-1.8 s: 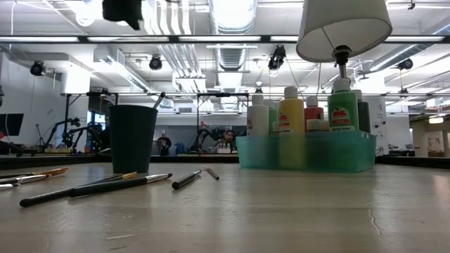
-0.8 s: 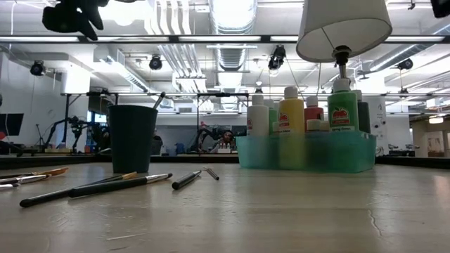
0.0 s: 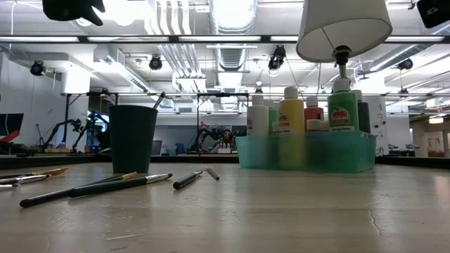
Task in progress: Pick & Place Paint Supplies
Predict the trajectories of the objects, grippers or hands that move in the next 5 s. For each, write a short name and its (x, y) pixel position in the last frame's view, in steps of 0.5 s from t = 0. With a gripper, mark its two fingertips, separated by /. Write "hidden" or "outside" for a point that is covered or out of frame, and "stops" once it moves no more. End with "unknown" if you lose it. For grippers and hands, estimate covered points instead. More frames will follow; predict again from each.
black paintbrush with gold ferrule: (32, 174) (32, 174) (32, 174) (32, 174) (32, 174) (32, 174) (32, 174) (30, 174) (24, 169) (15, 148) (60, 84)
robot's left gripper: (101, 22)/(105, 10) (77, 36)/(82, 25) (50, 81)/(58, 75) (54, 103)/(68, 95) (65, 132)/(78, 120) (47, 161)/(59, 155) (46, 176)/(61, 173) (40, 174)/(50, 172) (41, 174)/(42, 174) (37, 144)/(38, 144) (119, 10)/(120, 9)

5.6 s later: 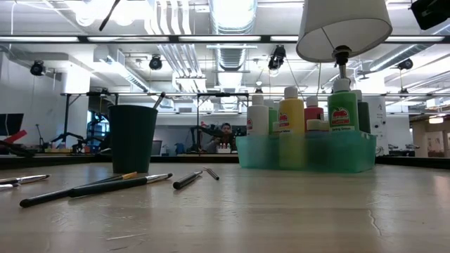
black paintbrush with gold ferrule: (117, 2) (140, 1) (141, 13) (143, 31) (139, 58) (133, 86) (133, 107) (135, 118) (137, 127) stops
robot's left gripper: outside outside outside outside (145, 5)/(145, 5) (147, 36)/(147, 35) (151, 59)/(151, 59) (154, 76)/(154, 75) (161, 59)/(161, 52) outside outside

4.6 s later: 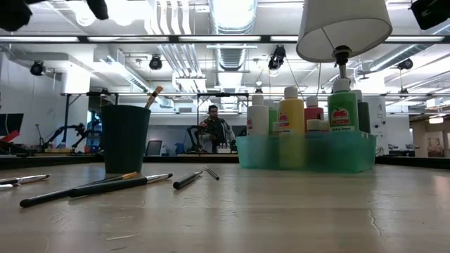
robot's left gripper: outside outside outside outside outside outside outside outside outside (34, 3)/outside outside

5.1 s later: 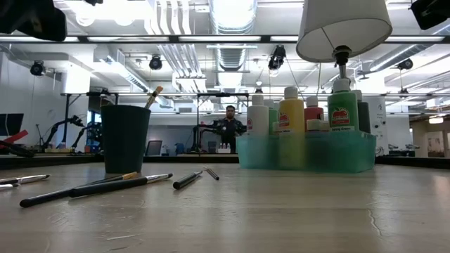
robot's left gripper: outside outside outside outside outside (40, 24)/(42, 13) (35, 94)/(45, 83) (28, 139)/(42, 129) (31, 164)/(45, 160) (37, 176)/(53, 175) (32, 176)/(43, 176)

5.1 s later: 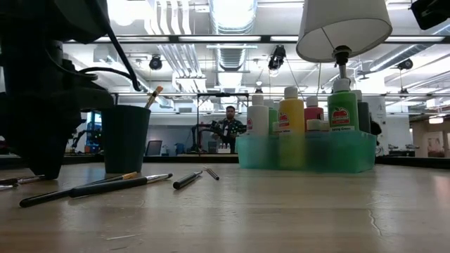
thin paintbrush with silver ferrule: (15, 181) (14, 179) (72, 114) (131, 49) (132, 64) (133, 80) (131, 96) (129, 111) (127, 126) (130, 129) (134, 131)
robot's left gripper: (32, 176)/(40, 176) (36, 174)/(36, 174) (91, 127)/(91, 126) (150, 22)/(150, 22) (148, 13)/(148, 13) (145, 34)/(145, 34) (142, 55)/(142, 55) (142, 70)/(142, 70) (143, 82)/(143, 82) (143, 83)/(146, 82) (160, 22)/(164, 15)

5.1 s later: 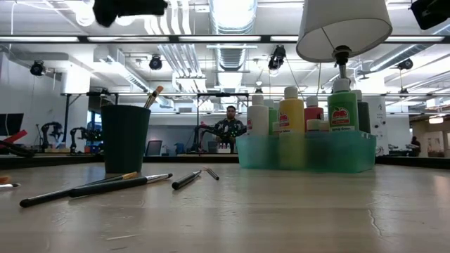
paintbrush with wide orange bristles: (2, 180) (2, 180) (2, 180) (2, 180) (2, 180) (2, 180) (2, 180) hidden hidden hidden (13, 148)
robot's left gripper: (162, 10)/(165, 2) outside (33, 22)/(39, 12) outside/(7, 76) outside outside/(4, 154) outside/(4, 167) outside outside (1, 175)/(2, 175) (90, 102)/(90, 102)

